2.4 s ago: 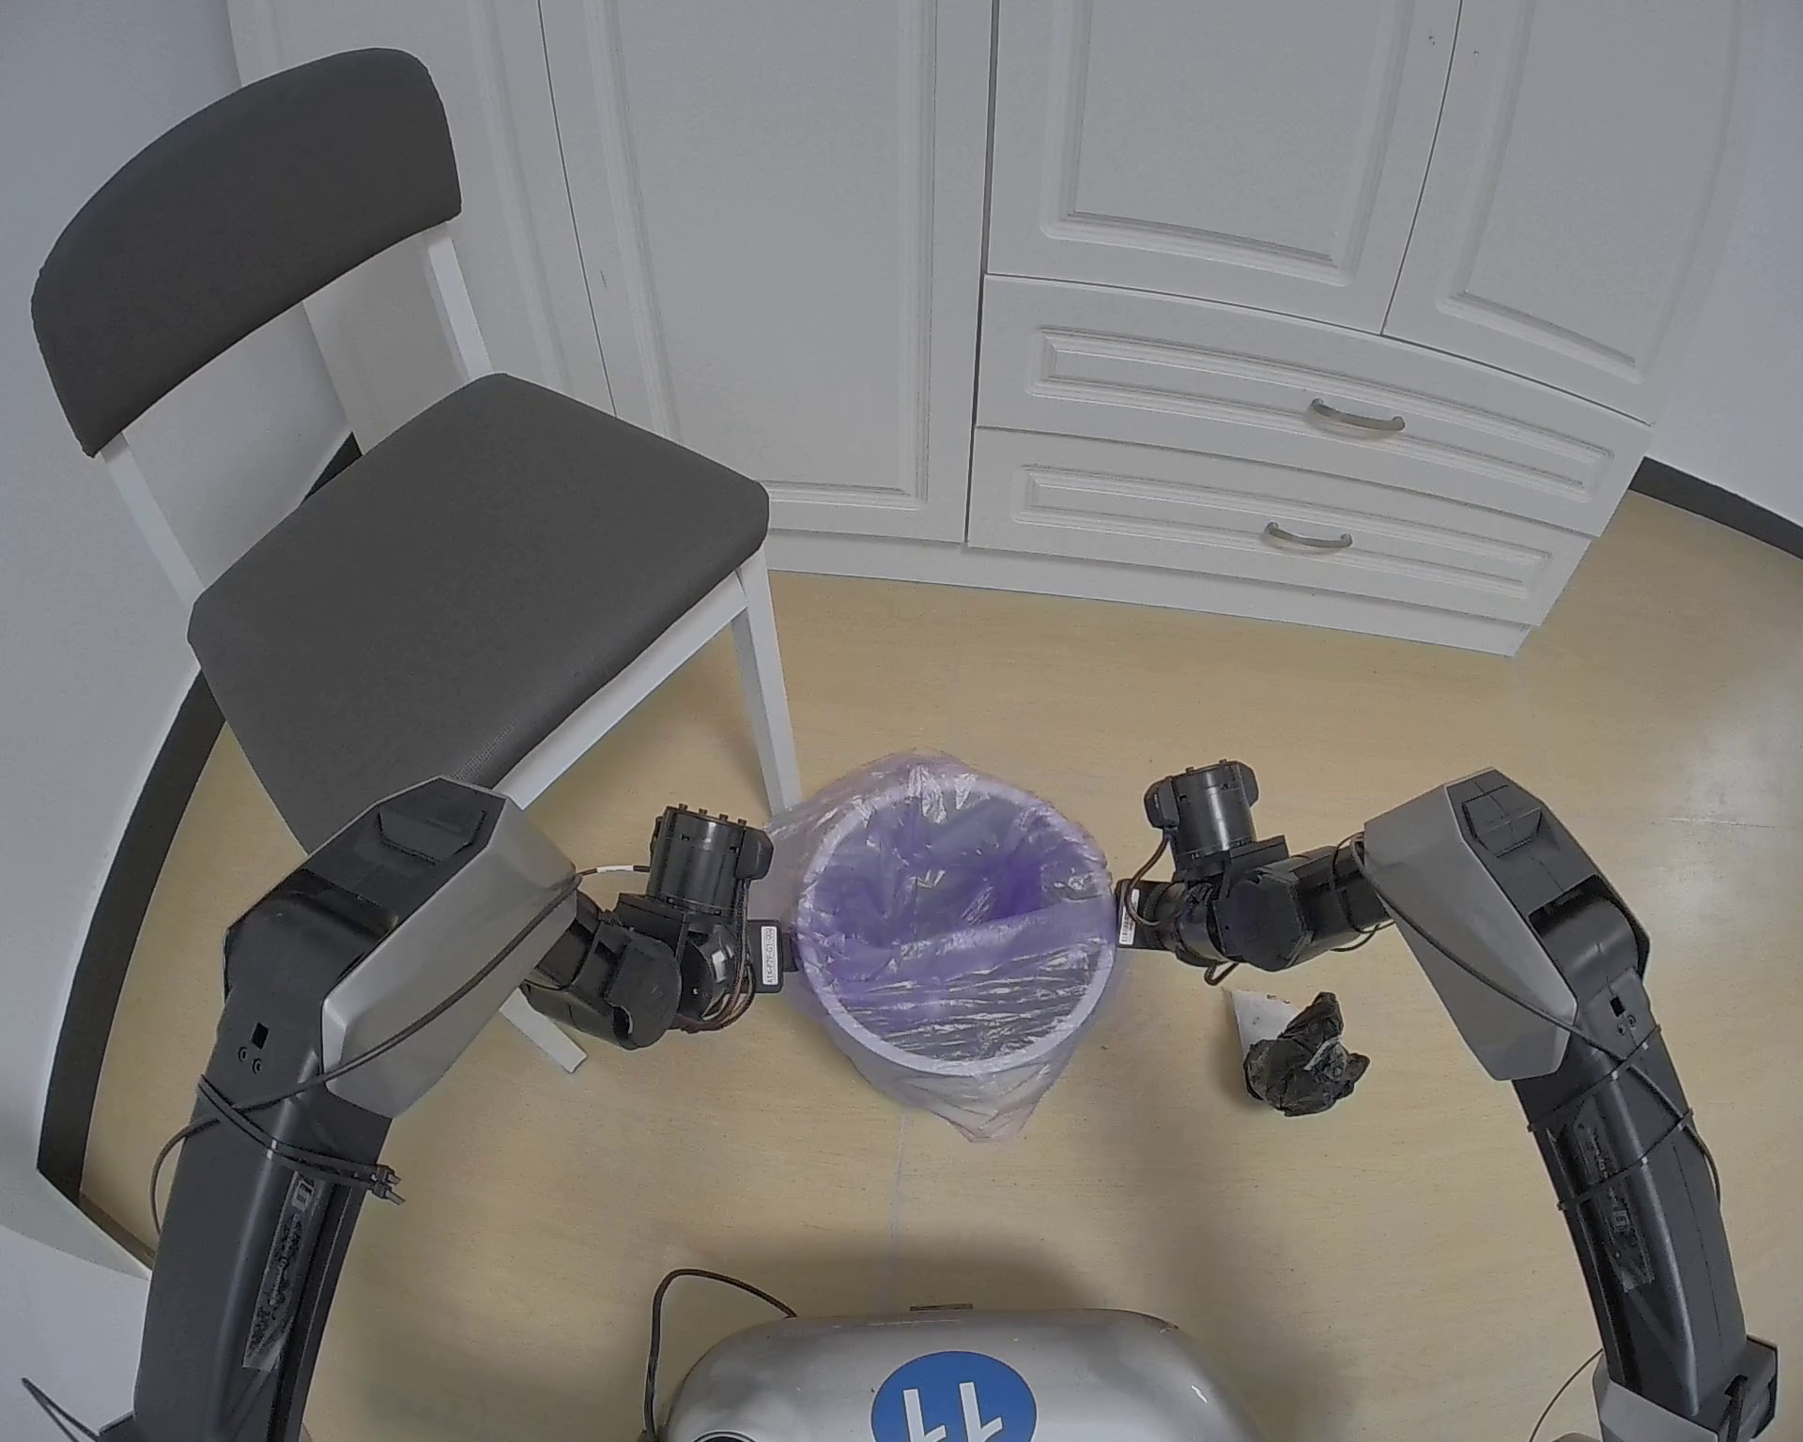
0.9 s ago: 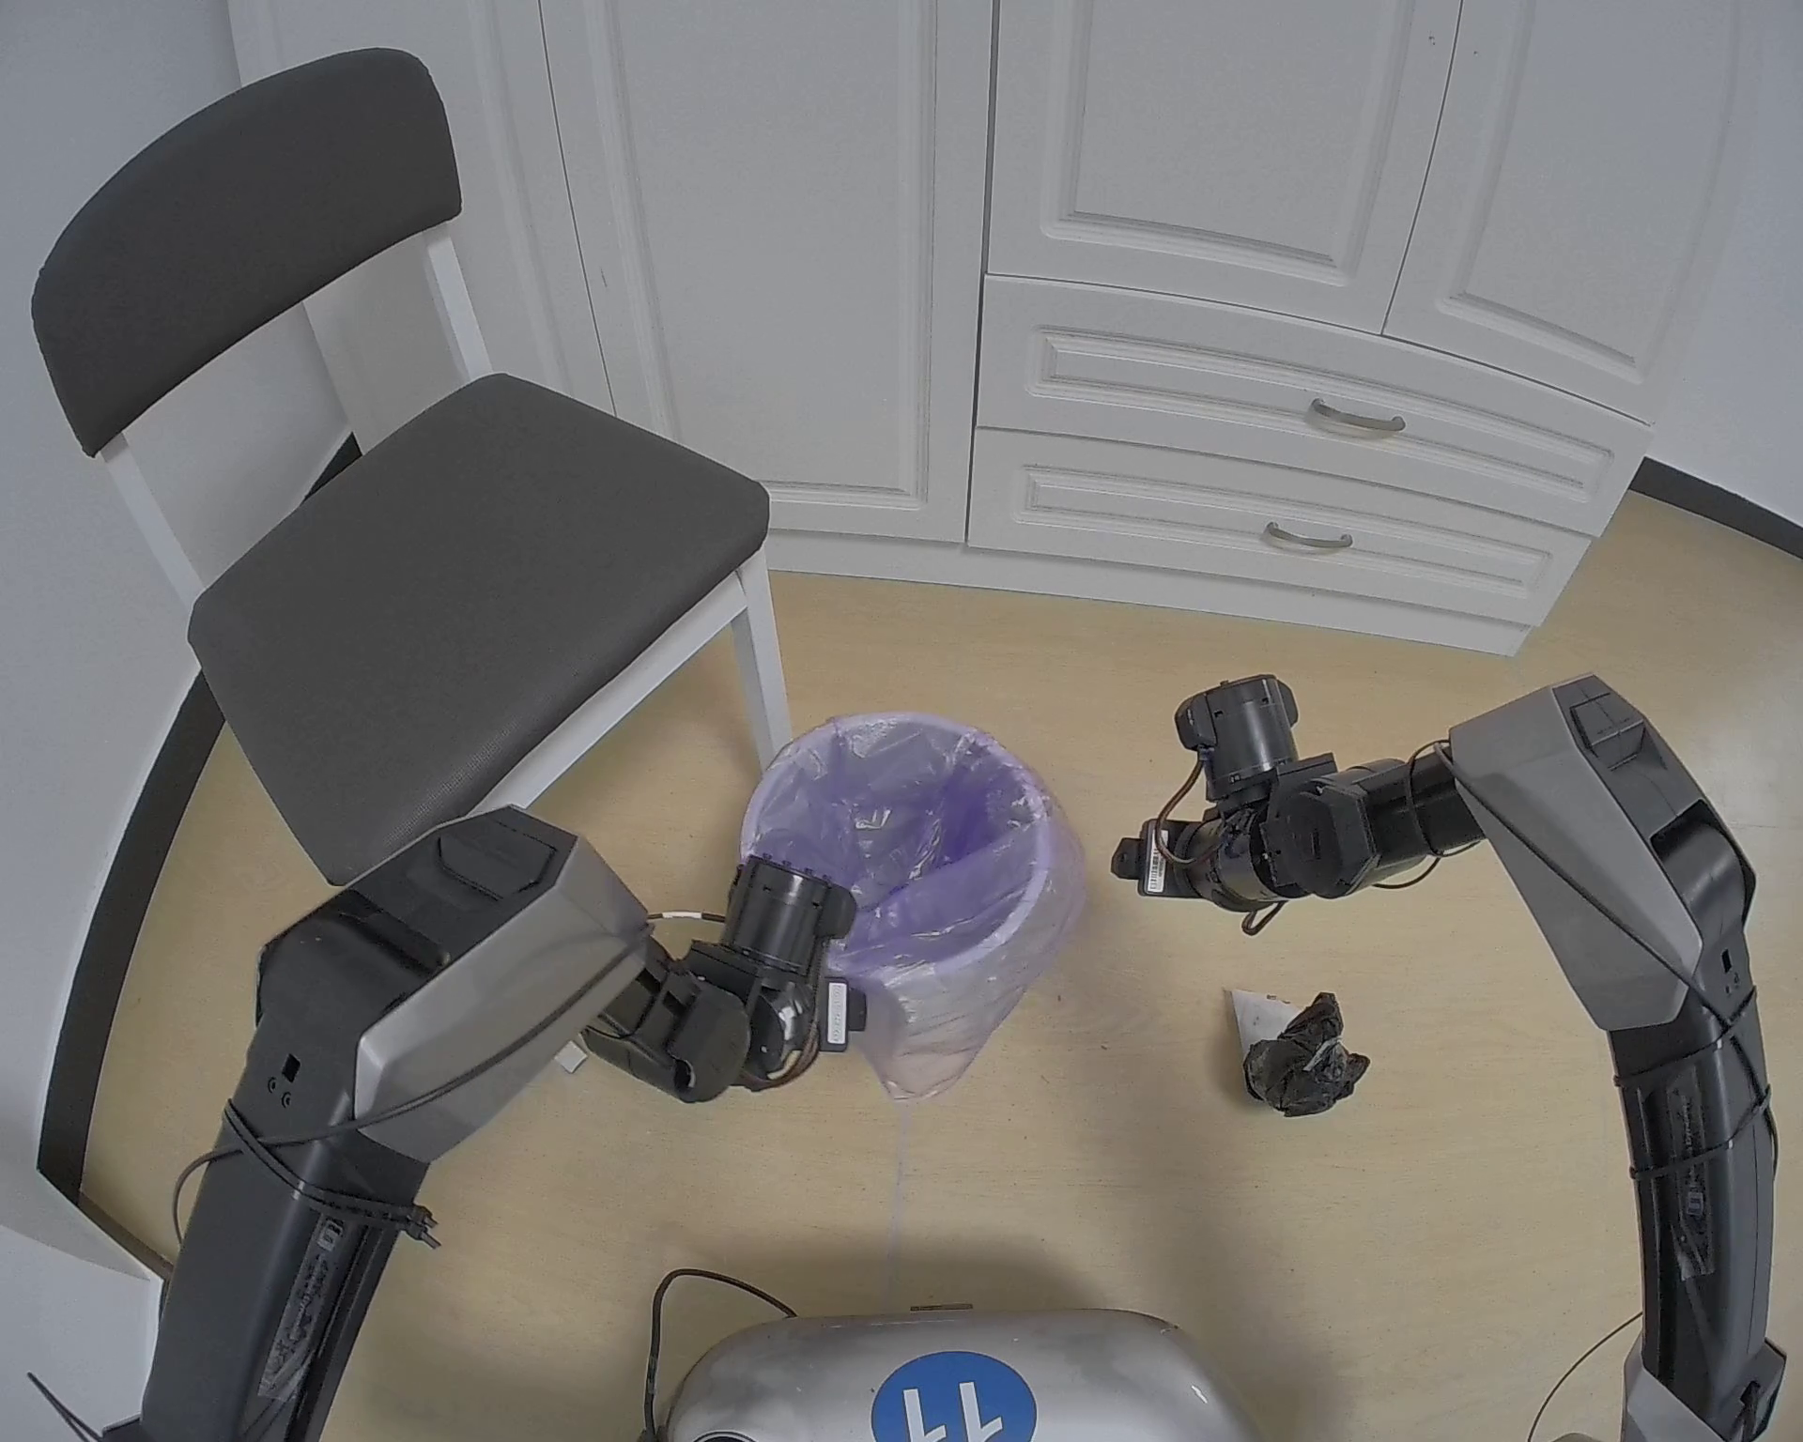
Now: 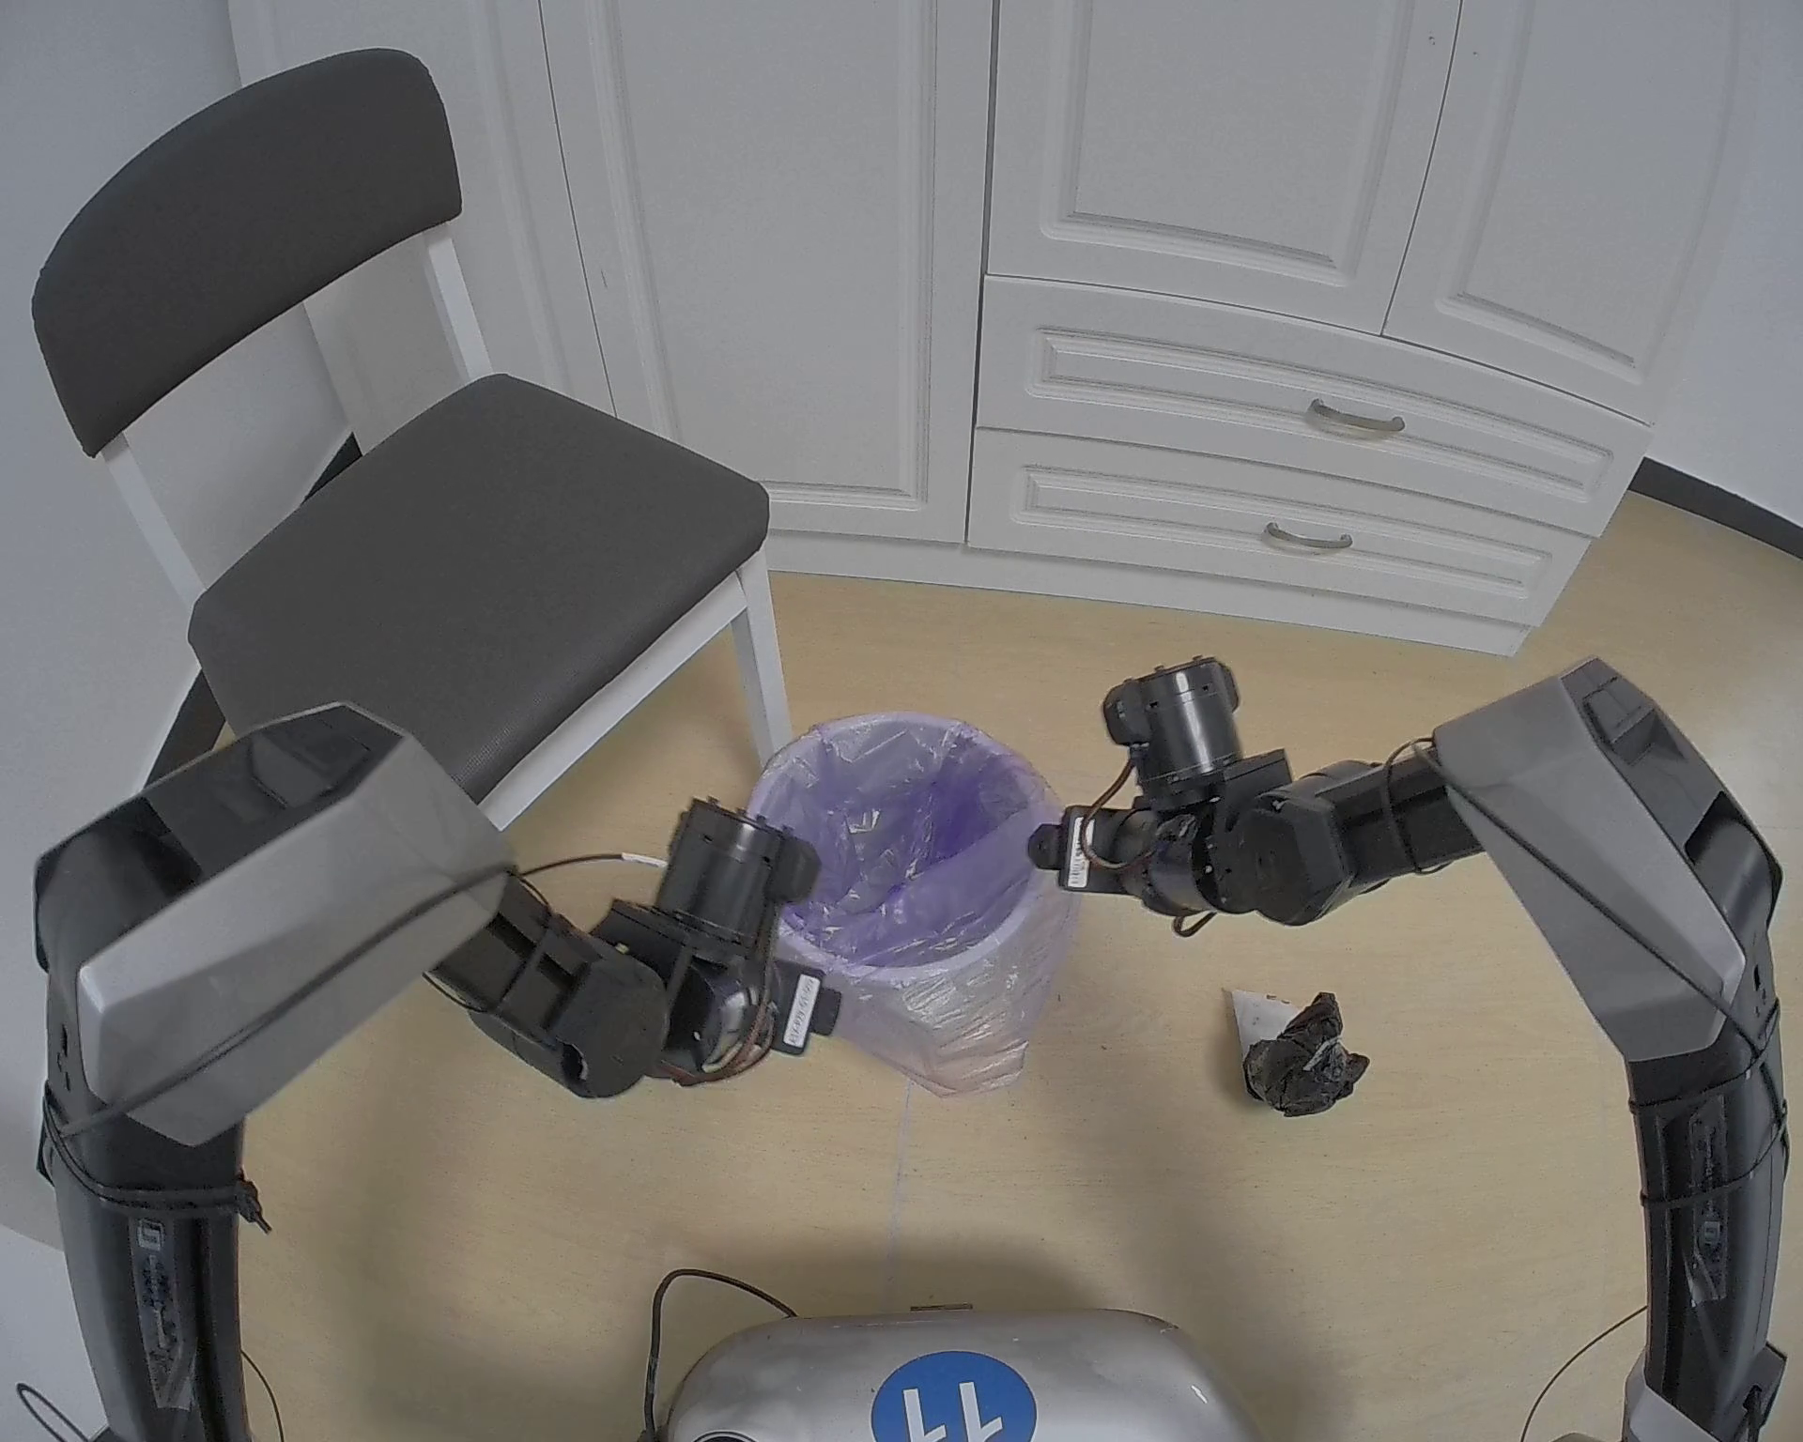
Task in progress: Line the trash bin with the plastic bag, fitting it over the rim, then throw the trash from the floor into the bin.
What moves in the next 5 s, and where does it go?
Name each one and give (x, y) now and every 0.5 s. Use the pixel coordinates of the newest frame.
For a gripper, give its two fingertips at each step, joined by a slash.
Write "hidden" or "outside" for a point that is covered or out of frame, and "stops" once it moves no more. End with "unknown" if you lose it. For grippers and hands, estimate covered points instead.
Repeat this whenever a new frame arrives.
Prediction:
purple trash bin: (899, 865) (899, 865) (907, 873) (904, 893) (924, 893) (961, 910) (969, 924) (957, 928) stops
translucent purple plastic bag: (910, 896) (904, 896) (910, 907) (916, 921) (938, 924) (978, 941) (980, 952) stops
robot's left gripper: (685, 953)/(819, 991) (622, 860)/(749, 874) (605, 868)/(724, 871) (607, 851)/(720, 842) (658, 907)/(769, 895) (693, 968)/(807, 966) (694, 1001)/(811, 1009) (653, 1034)/(769, 1067) (610, 1025)/(729, 1056) (594, 962)/(717, 981) (571, 966)/(693, 982)
robot's right gripper: (1041, 847)/(1166, 857) (972, 865)/(1094, 888) (1030, 933)/(1152, 929) (1049, 911)/(1171, 910) (1046, 904)/(1169, 905) (1052, 897)/(1174, 898) (1059, 900)/(1181, 899) (1083, 884)/(1205, 884) (1112, 851)/(1235, 853) (1133, 873)/(1244, 875) (1139, 940)/(1242, 938)

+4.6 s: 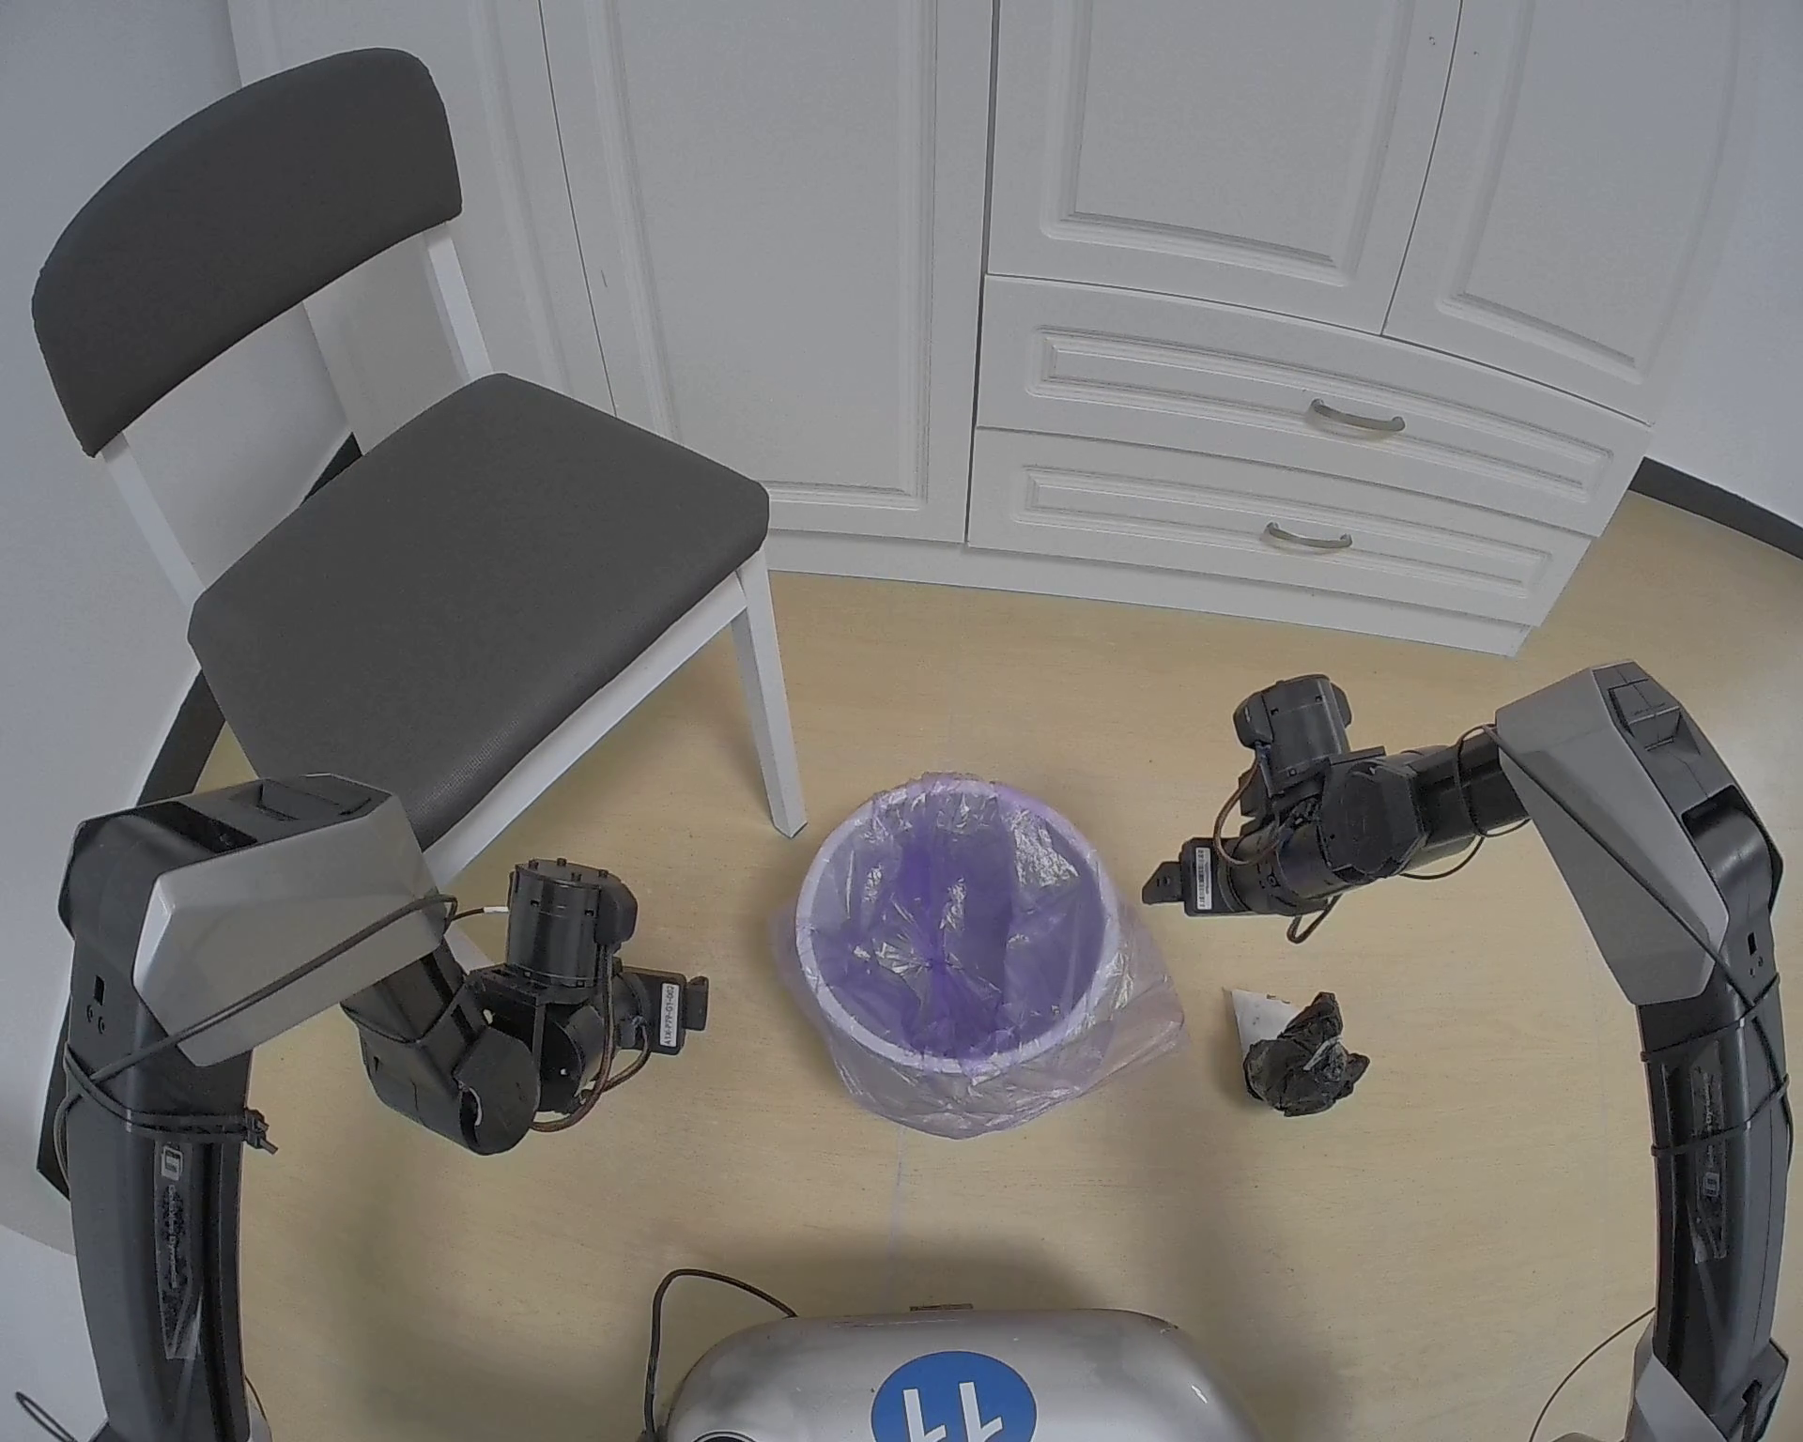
robot's left gripper: (577, 966)/(699, 983) (574, 969)/(695, 985) (570, 972)/(692, 986) (507, 976)/(627, 981) (474, 996)/(594, 998) (467, 994)/(586, 995) (468, 988)/(588, 988) (490, 1002)/(613, 1006) (584, 972)/(708, 982) (642, 940)/(756, 951) (667, 905)/(775, 925)
robot's right gripper: (1149, 898)/(1258, 896) (1132, 945)/(1234, 944) (1139, 943)/(1243, 945) (1153, 892)/(1262, 898) (1167, 951)/(1278, 914) (1146, 995)/(1251, 953) (1115, 998)/(1218, 977) (1115, 998)/(1217, 983) (1151, 955)/(1254, 940) (1092, 946)/(1196, 948) (1087, 968)/(1191, 968)

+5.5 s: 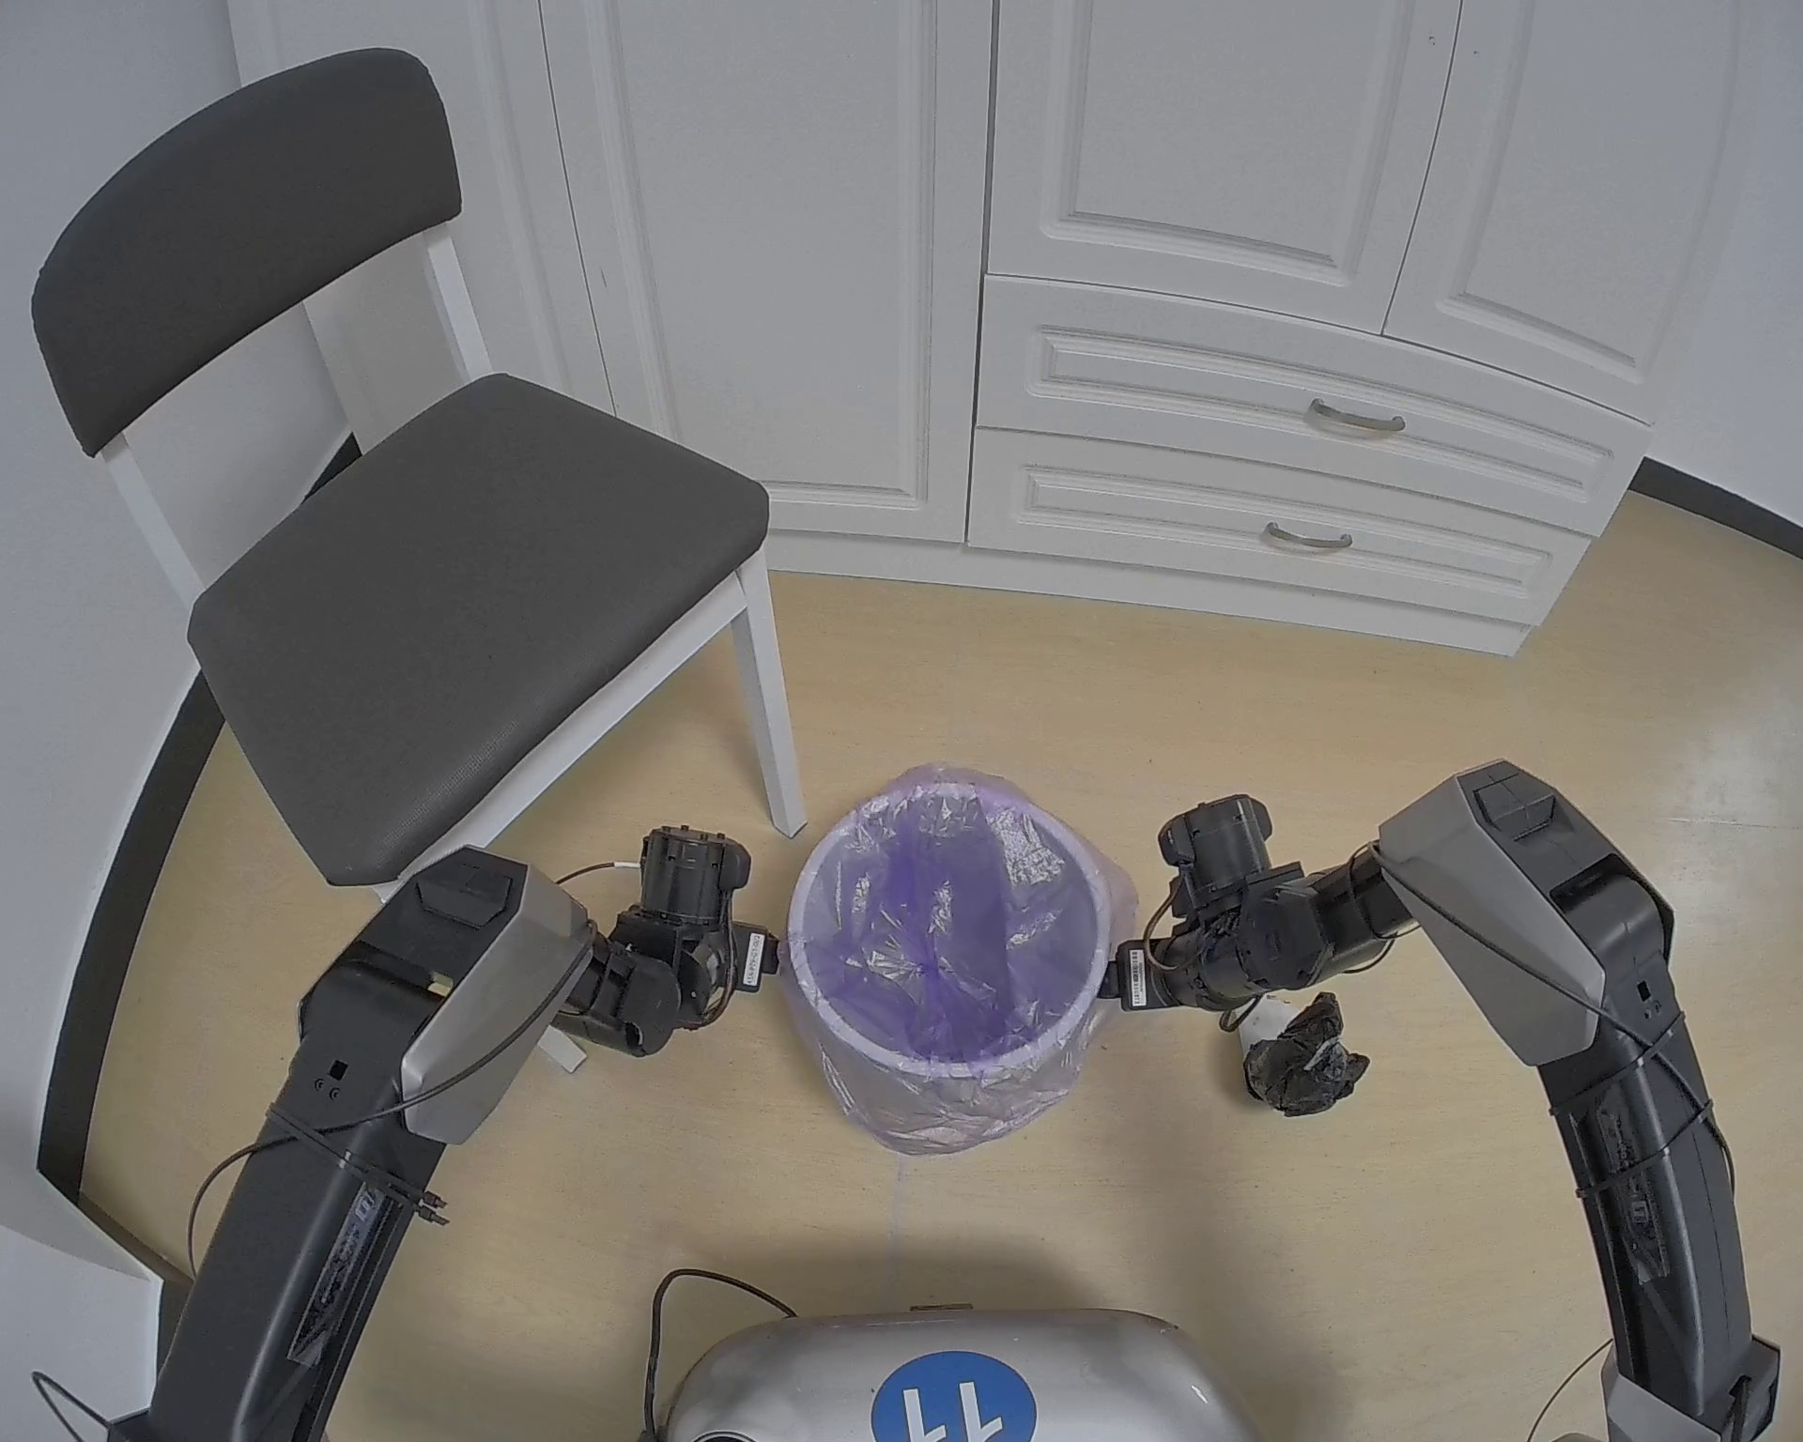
robot's left gripper: (656, 917)/(761, 936) (600, 952)/(714, 972) (556, 946)/(689, 970) (462, 964)/(608, 986) (388, 927)/(544, 960) (390, 905)/(548, 940) (371, 878)/(531, 912) (374, 875)/(534, 910) (370, 867)/(530, 899) stops
robot's right gripper: (1095, 988)/(1199, 980) (1171, 940)/(1276, 921) (1272, 914)/(1384, 891) (1382, 952)/(1497, 935) (1417, 960)/(1535, 942) (1418, 952)/(1537, 950) (1338, 979)/(1452, 986) (1283, 1012)/(1384, 1024) (1273, 997)/(1369, 1025) (1289, 1001)/(1383, 1033) (1265, 1048)/(1360, 1070)

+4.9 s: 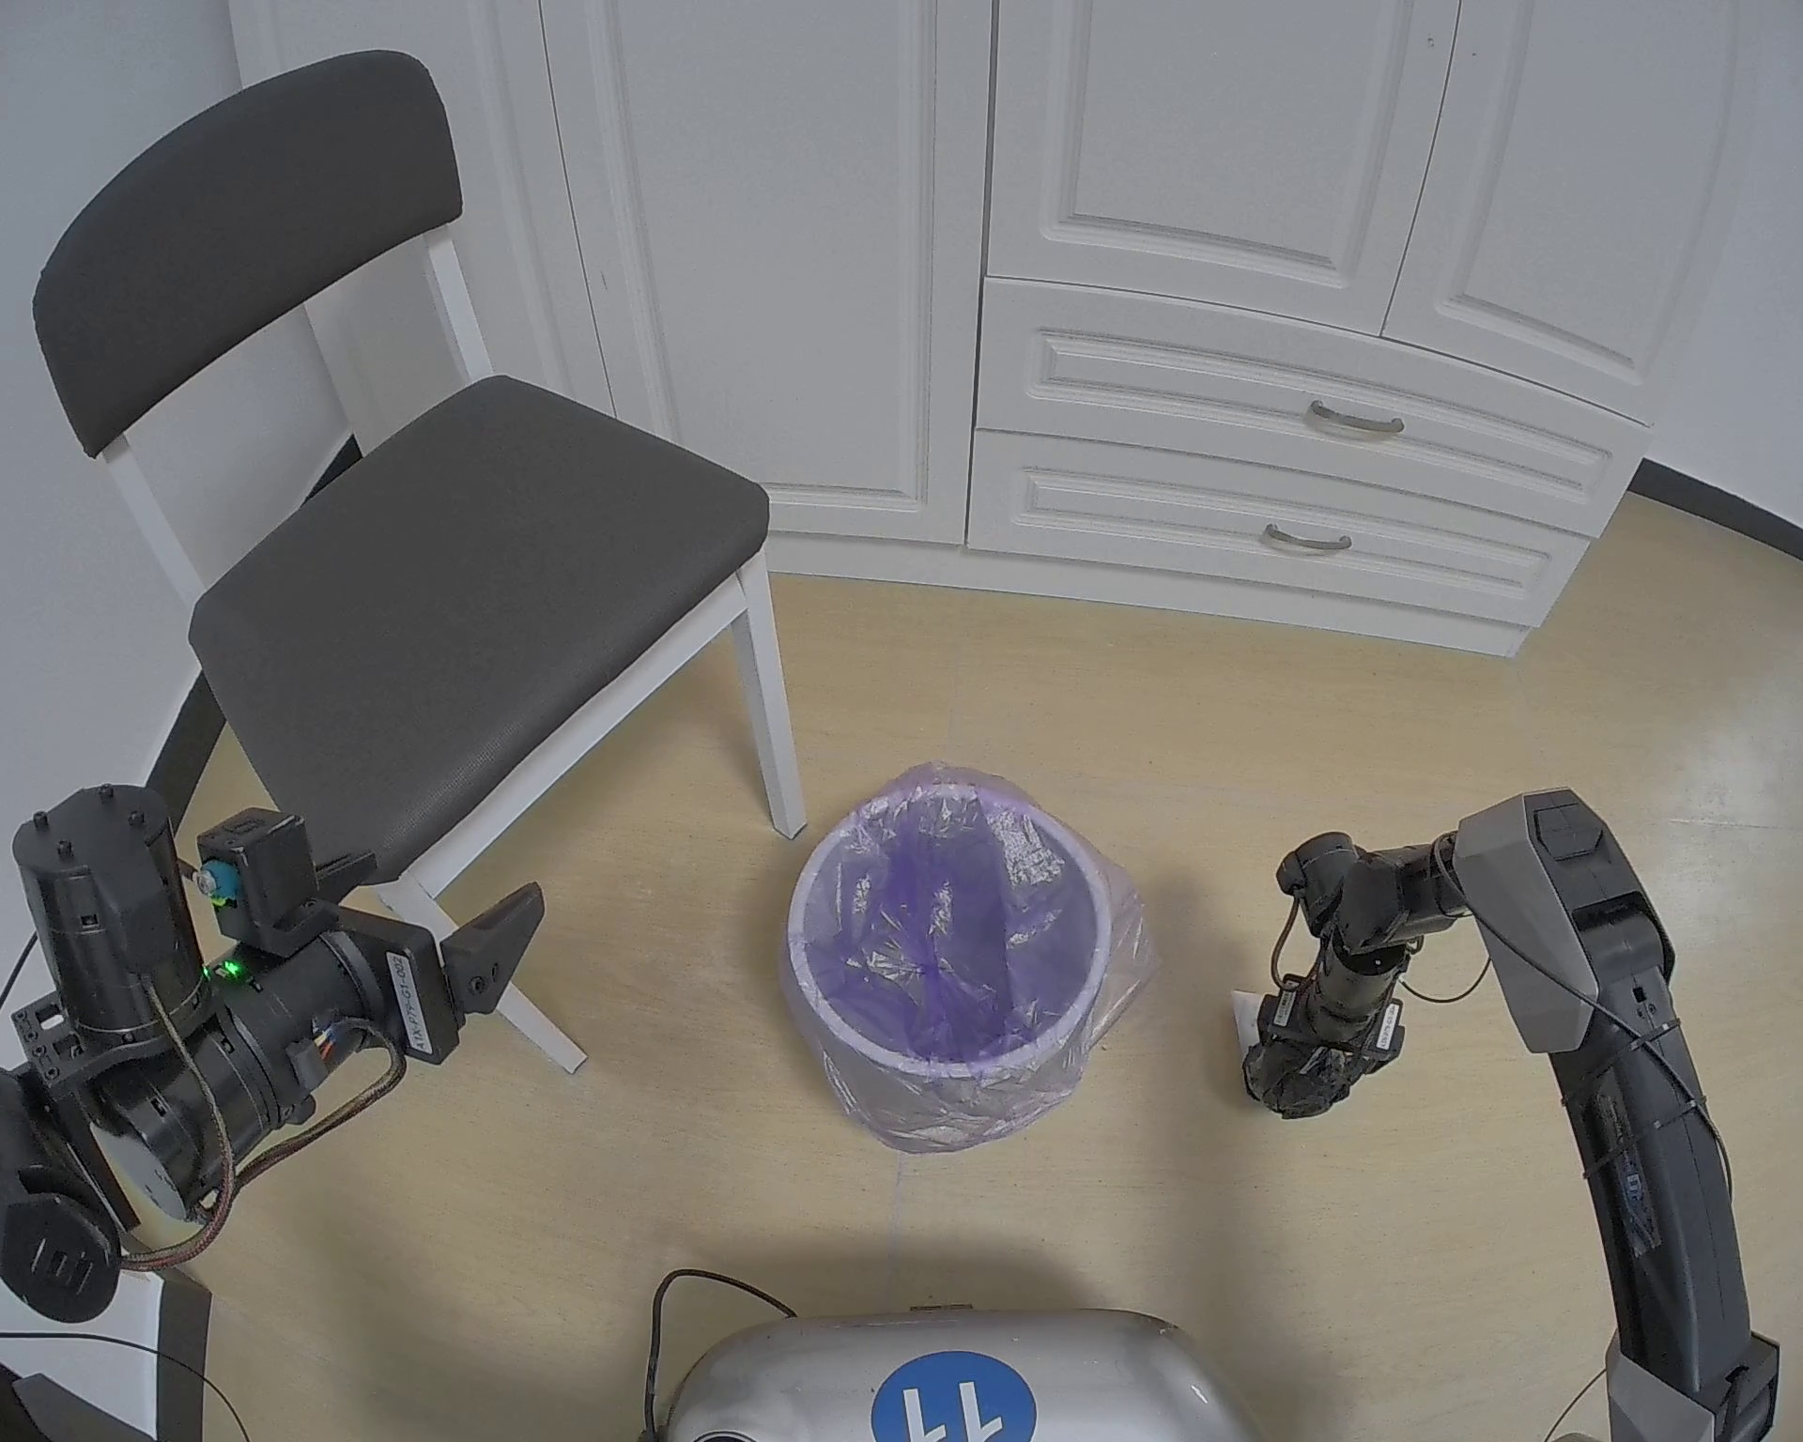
crumpled black and white wrapper: (1296, 1050) (1290, 1053) (1296, 1053) (1321, 964) (1391, 813) (1427, 722) (1316, 703) (1139, 747) (1042, 751) (997, 880) (952, 932)
robot's left gripper: (371, 862)/(531, 892) (363, 865)/(521, 894) (369, 875)/(528, 907) (364, 866)/(524, 898) (347, 848)/(508, 881) (299, 818)/(461, 861) (228, 750)/(380, 787) (136, 686)/(277, 738) (99, 669)/(235, 730) (76, 666)/(213, 740) (81, 674)/(219, 752)
robot's right gripper: (1272, 1043)/(1367, 1066) (1265, 1051)/(1352, 1072) (1312, 1057)/(1318, 1059) (1329, 972)/(1336, 974) (1426, 825)/(1434, 827) (1472, 722)/(1481, 723) (1354, 733)/(1364, 734) (1175, 781)/(1184, 783) (1080, 761)/(1090, 765) (1013, 900)/(1021, 904) (973, 921)/(981, 925)

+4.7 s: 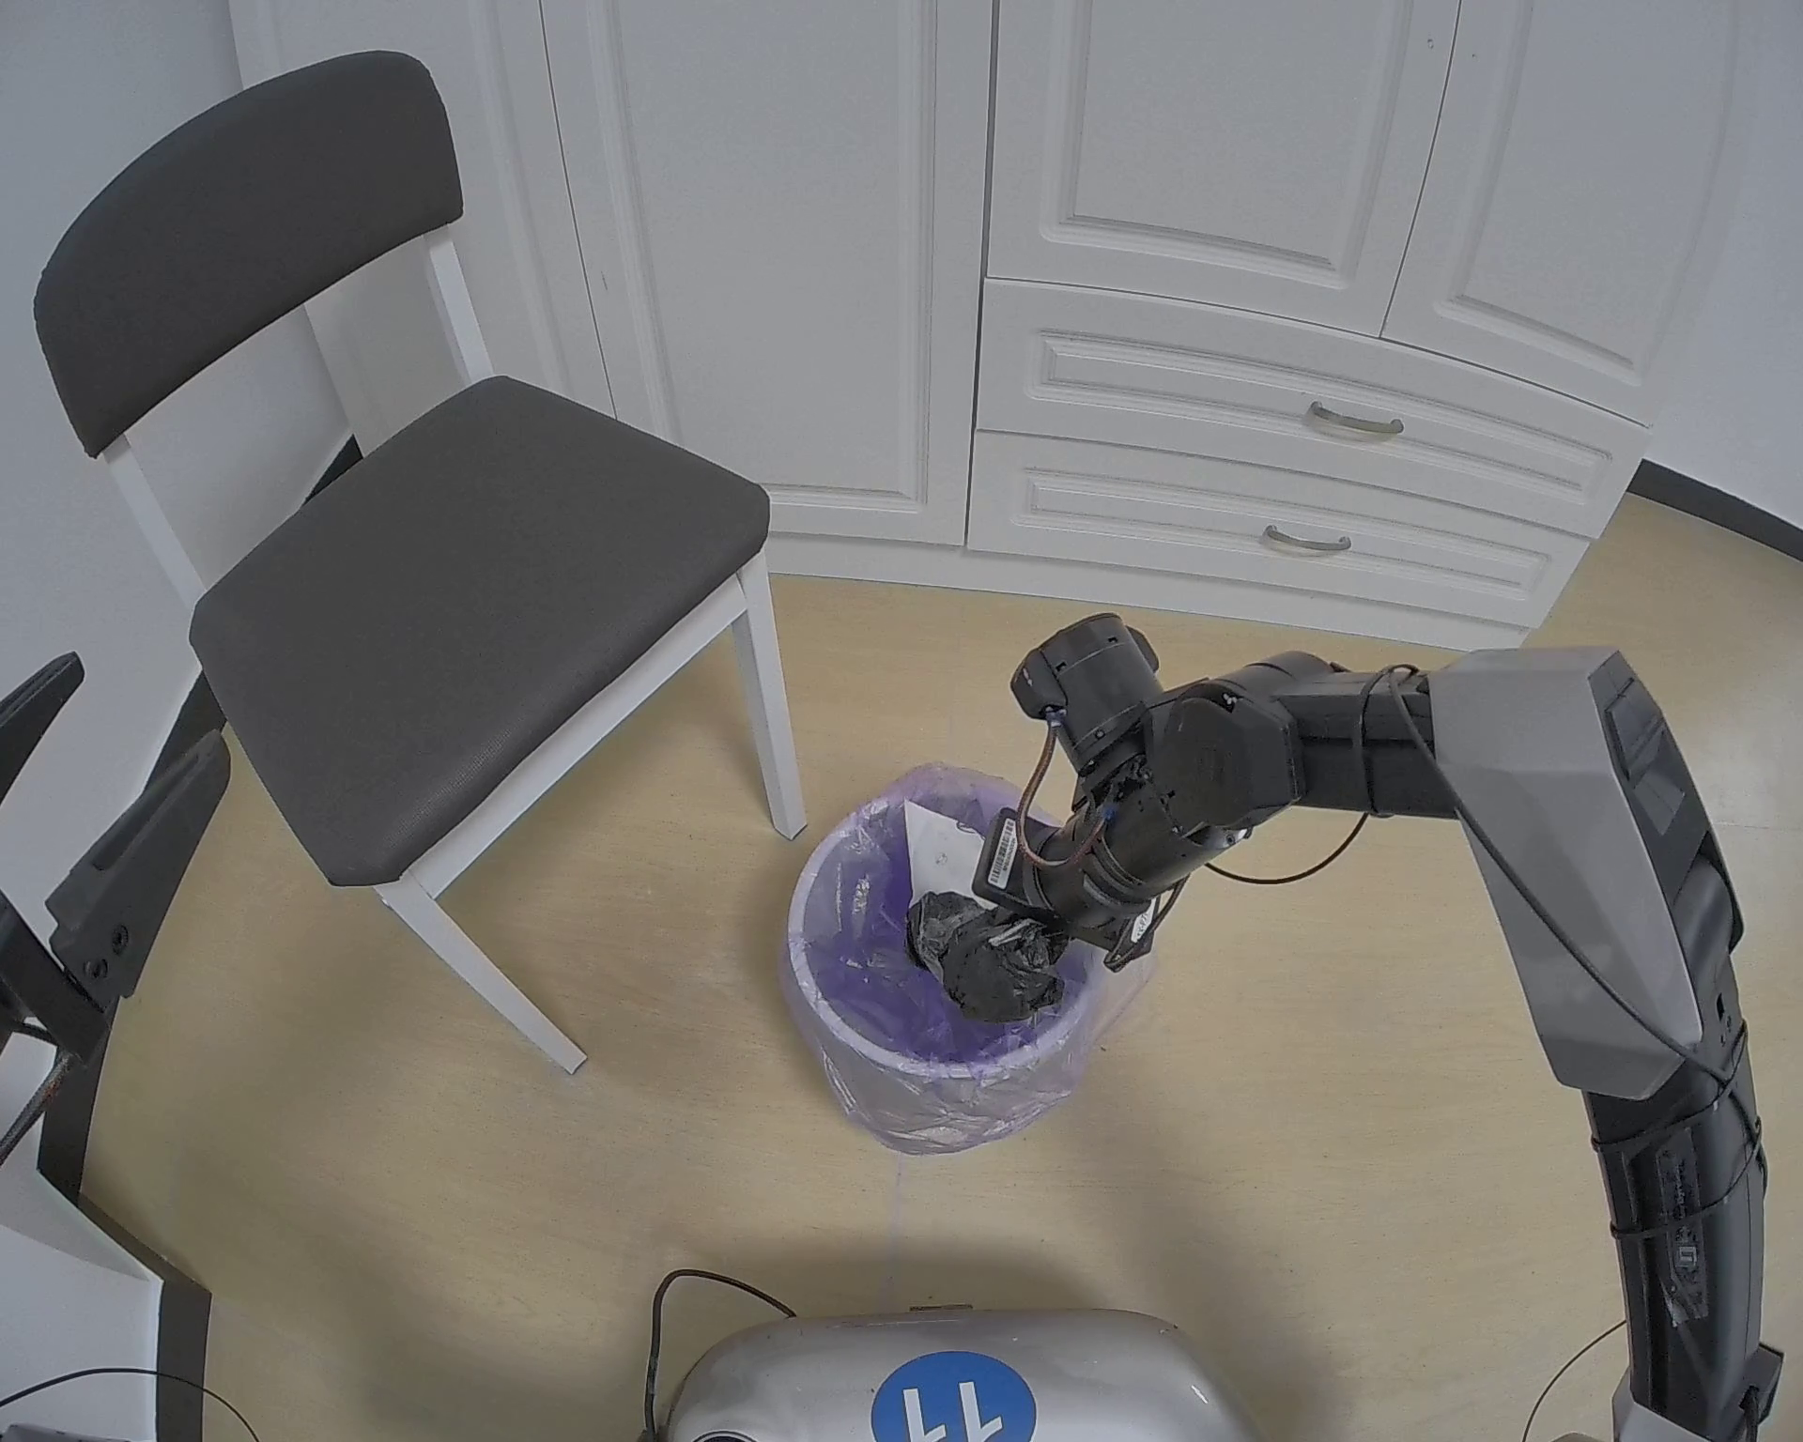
purple trash bin: (949, 932) (949, 932) (949, 932) (949, 938) (949, 944) (953, 956) (966, 983) stops
translucent purple plastic bag: (964, 955) (964, 955) (964, 958) (958, 962) (953, 966) (953, 975) (969, 998) stops
crumpled black and white wrapper: (978, 918) (935, 941) (941, 975) (948, 984) (955, 993) (962, 1001) (967, 1009) (962, 1027) stops
robot's left gripper: (75, 668)/(212, 742) (88, 682)/(228, 763) (95, 687)/(237, 771) (99, 693)/(242, 778) (103, 698)/(247, 786) (104, 700)/(249, 789) (104, 700)/(248, 788) (110, 706)/(256, 796) (110, 705)/(257, 795) (119, 717)/(268, 810) (152, 780)/(308, 875)
robot's right gripper: (1004, 927)/(1012, 931) (963, 955)/(970, 959) (965, 987)/(973, 991) (1031, 993)/(1040, 994) (985, 962)/(993, 963) (1004, 1039)/(1012, 1040) (989, 1019)/(998, 1020) (989, 1042)/(998, 1043) (938, 1020)/(1066, 1035) (974, 927)/(1128, 930) (1104, 859)/(1250, 830)

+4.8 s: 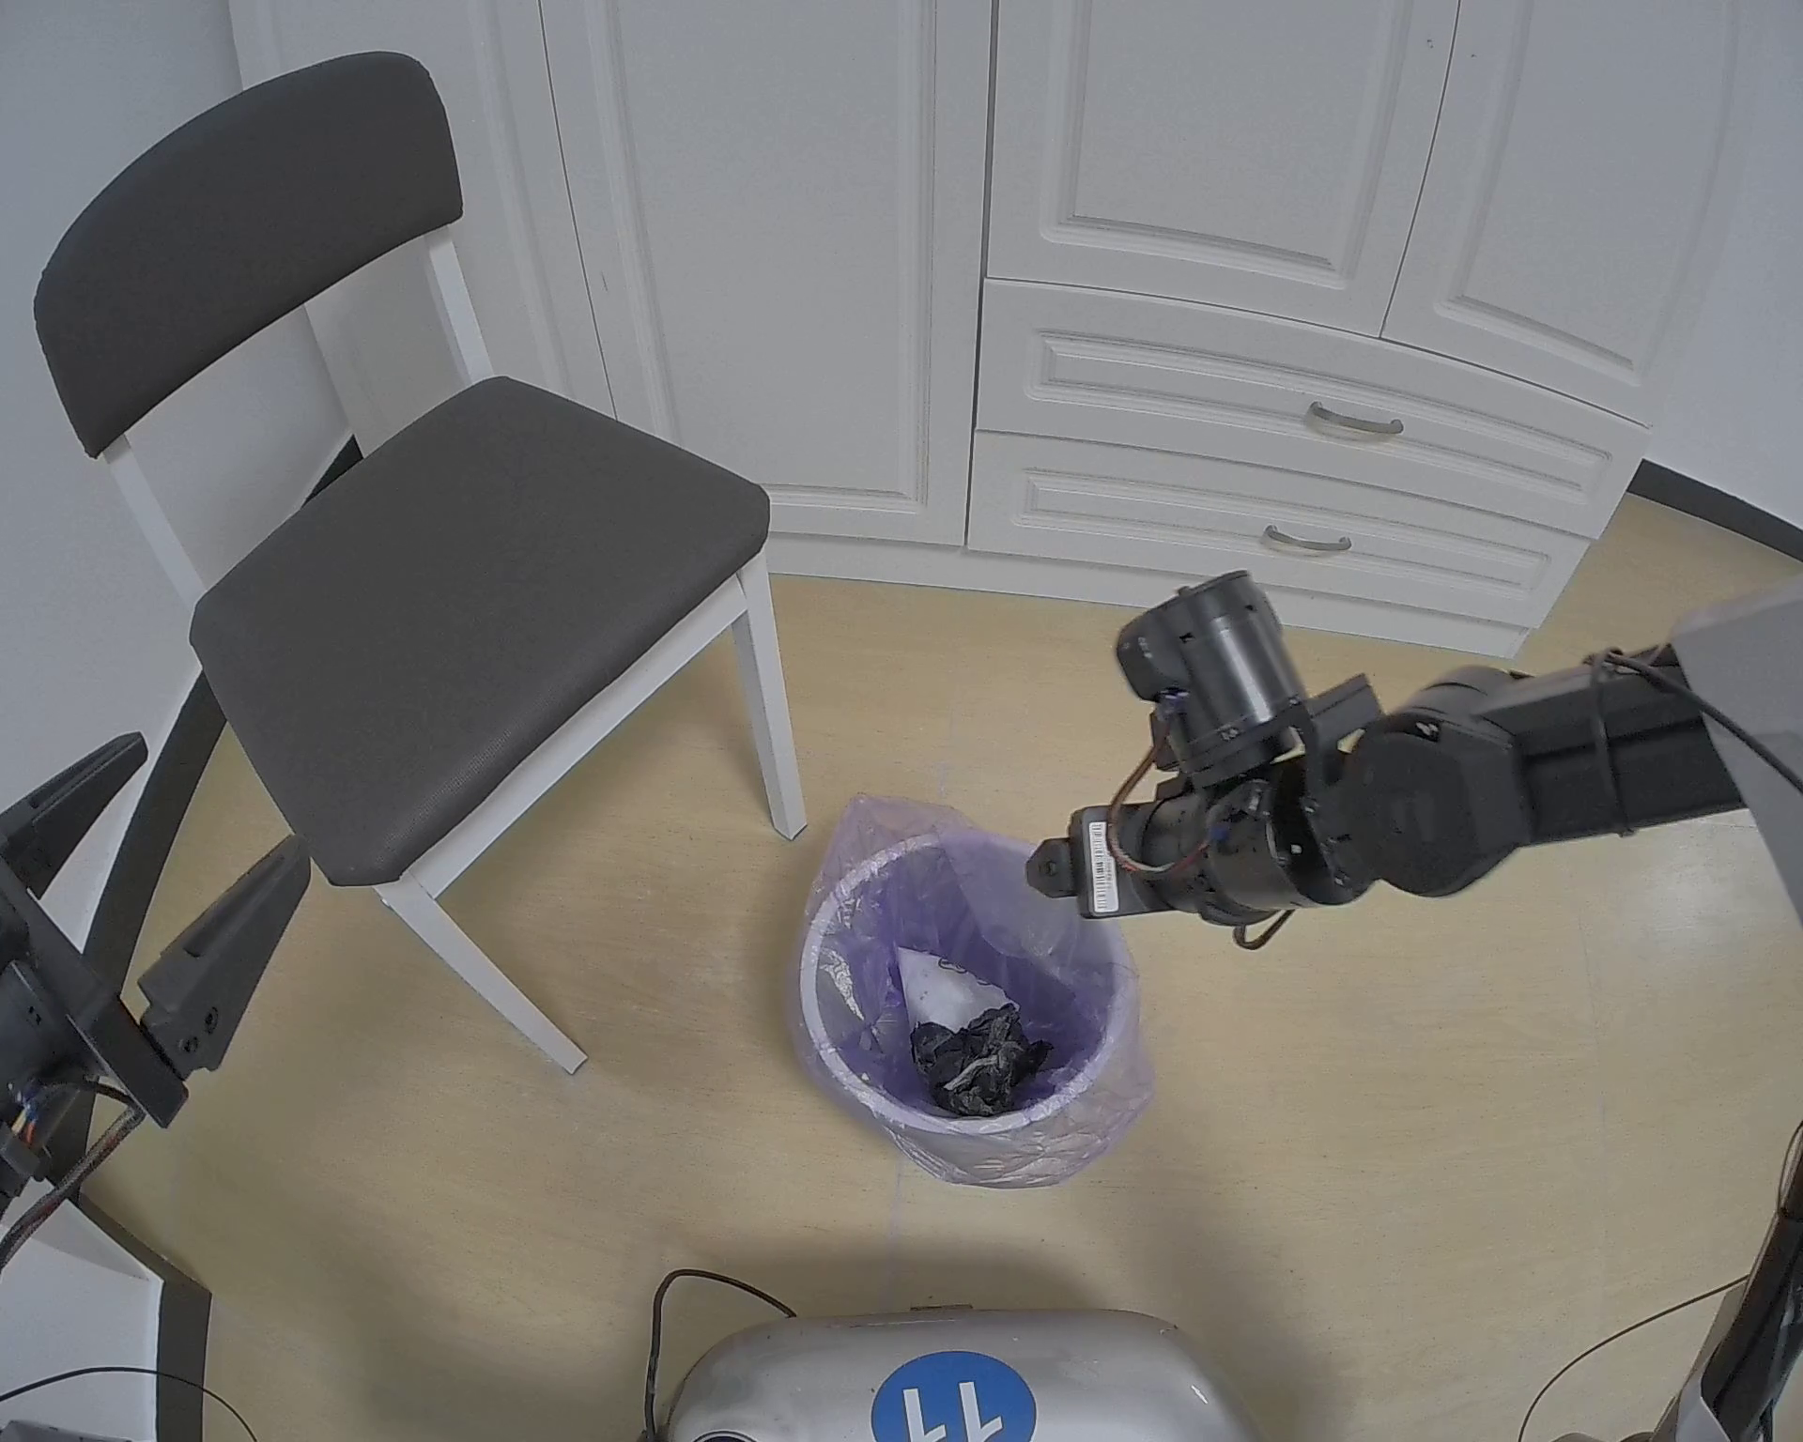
robot's left gripper: (140, 747)/(294, 843) (145, 843)/(296, 910) (95, 865)/(232, 887) (61, 909)/(188, 925) (26, 969)/(143, 995) outside/(109, 1044) outside/(66, 1105) outside/(84, 1172) (47, 1195)/(167, 1241) (80, 1209)/(208, 1275) (78, 1208)/(206, 1272)
robot's right gripper: (1041, 872)/(1195, 857) (1266, 873)/(1402, 837) (1599, 776)/(1703, 792) (1786, 809)/outside outside outside outside outside (1752, 1159)/outside (1704, 1201)/(1798, 1140) (1712, 1193)/outside

